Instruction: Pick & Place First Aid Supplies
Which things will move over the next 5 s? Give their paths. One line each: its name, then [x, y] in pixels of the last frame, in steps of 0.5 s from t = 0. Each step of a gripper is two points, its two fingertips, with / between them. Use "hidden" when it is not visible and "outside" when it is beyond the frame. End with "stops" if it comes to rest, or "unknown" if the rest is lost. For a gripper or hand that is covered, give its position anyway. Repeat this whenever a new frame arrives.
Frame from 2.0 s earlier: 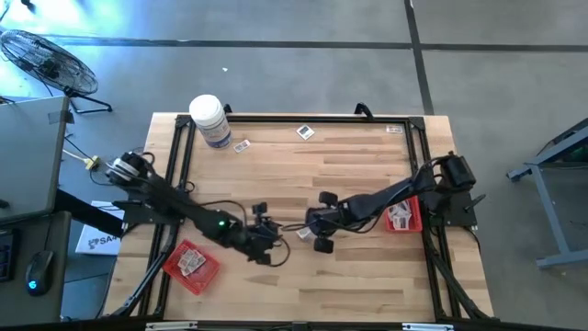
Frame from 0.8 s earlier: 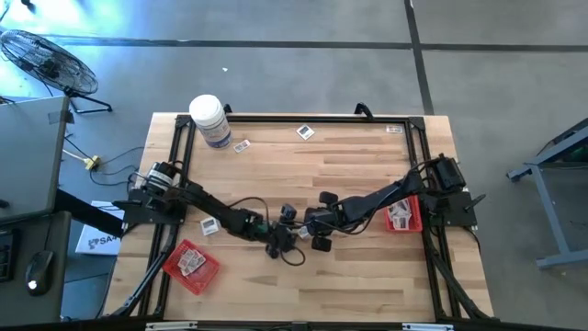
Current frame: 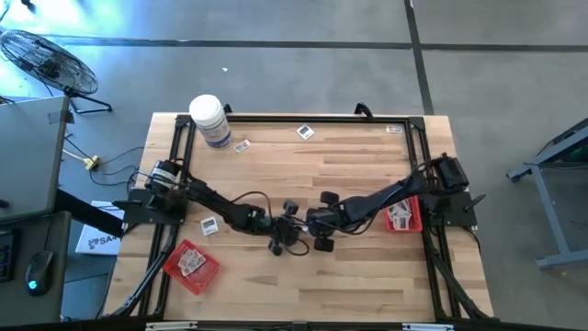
small white first aid packet: [306, 225] [272, 241] [233, 268] [196, 258] stops
robot's left gripper: [299, 226]/[299, 226] [288, 236]/[288, 236] [229, 266]/[229, 266] [181, 258]/[181, 258] [187, 258]/[187, 258] [191, 256]/[192, 257] [193, 258]/[193, 259] [194, 260]/[194, 261] [192, 261]/[194, 268] [195, 273]/[197, 280] [198, 287]/[200, 294]
robot's right gripper: [315, 226]/[315, 222] [323, 224]/[323, 222] [323, 222]/[324, 220] [323, 218]/[323, 216] [321, 210]/[322, 208] [316, 209]/[316, 205] [314, 211]/[315, 206] [314, 211]/[315, 206] [313, 206]/[314, 201] [320, 180]/[323, 175] [356, 139]/[360, 137]

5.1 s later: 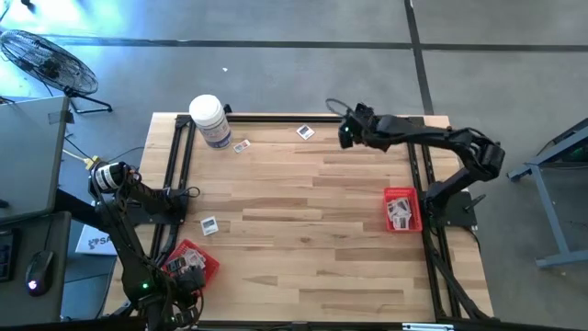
small white printed sachet: hidden hidden hidden [394, 129] [388, 133] [372, 148] [359, 163] hidden hidden hidden [305, 219]
robot's left gripper: [199, 289]/[200, 296] [199, 294]/[201, 301] [199, 294]/[201, 301] [199, 294]/[201, 301] [199, 294]/[201, 301] [199, 294]/[201, 301] [199, 294]/[201, 301] [221, 278]/[223, 286] [255, 232]/[258, 238] [275, 217]/[278, 224] [290, 230]/[293, 236]
robot's right gripper: [360, 133]/[365, 132] [382, 133]/[387, 134] [387, 125]/[391, 125] [391, 125]/[391, 125] [384, 131]/[384, 131] [362, 153]/[362, 153] [337, 179]/[337, 179] [304, 198]/[304, 198] [323, 185]/[323, 185] [314, 196]/[314, 196] [318, 203]/[318, 203]

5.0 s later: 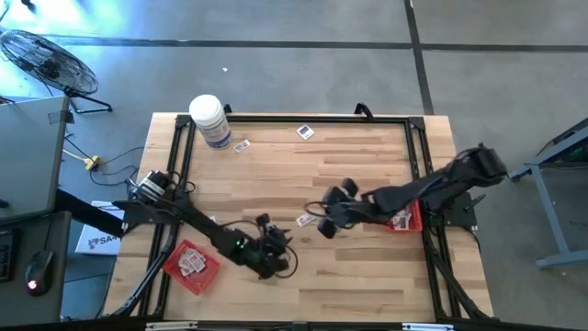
robot's left gripper: [290, 230]/[293, 236] [303, 220]/[305, 226] [305, 221]/[308, 227] [290, 221]/[291, 227] [302, 221]/[304, 228] [304, 217]/[306, 223] [304, 213]/[307, 219] [305, 217]/[307, 223] [300, 211]/[305, 218] [299, 209]/[300, 211] [301, 215]/[301, 215]

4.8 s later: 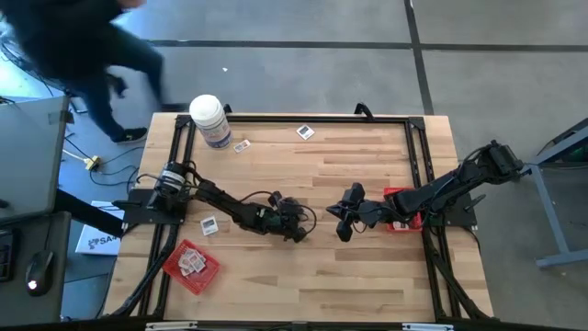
robot's left gripper: [299, 210]/[300, 211] [296, 233]/[296, 233] [223, 259]/[223, 259] [197, 260]/[197, 260] [196, 257]/[197, 258] [196, 252]/[198, 259] [226, 196]/[231, 202] [231, 165]/[238, 168] [232, 153]/[238, 154] [236, 150]/[242, 150] [233, 150]/[238, 149]

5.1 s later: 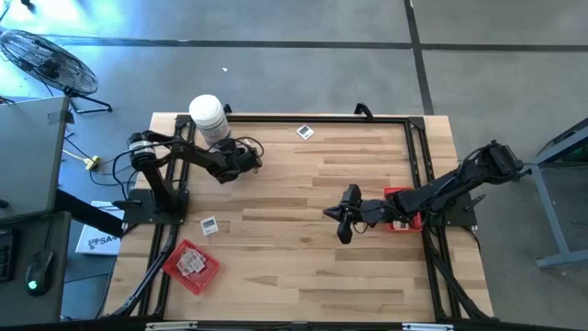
small white printed sachet: [242, 145] hidden hidden [270, 180] [268, 180] [269, 180] [273, 181] [275, 180] [275, 180] [275, 180] [279, 185]
robot's left gripper: [233, 150]/[238, 150] [244, 163]/[250, 164] [256, 174]/[261, 176] [258, 180]/[263, 182] [261, 183]/[266, 184] [261, 181]/[266, 182] [263, 179]/[266, 180] [265, 178]/[268, 179] [265, 182]/[268, 182] stops

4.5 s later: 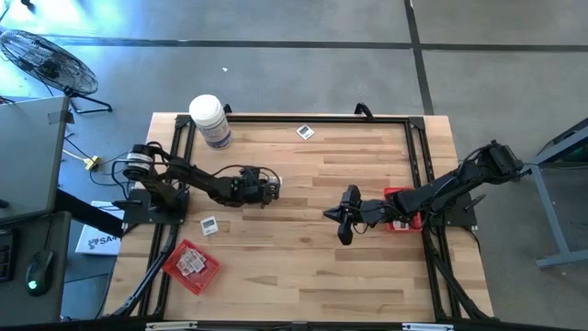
small white printed sachet: [275, 180] [280, 186] [285, 191] [289, 197] [293, 201] [297, 204] [300, 204] [302, 204] [304, 204] stops
robot's left gripper: [265, 184]/[267, 185] [268, 184]/[268, 184] [282, 188]/[282, 188] [286, 190]/[286, 190] [292, 194]/[292, 194] [294, 200]/[294, 200] [299, 202]/[299, 202] [299, 202]/[299, 202] [308, 202]/[308, 202] stops
robot's right gripper: [323, 215]/[323, 214] [323, 215]/[323, 214] [322, 214]/[322, 213] [321, 196]/[321, 196] [314, 205]/[314, 205] [307, 212]/[307, 206] [306, 207]/[308, 201] [305, 203]/[307, 198] [306, 205]/[307, 200] stops

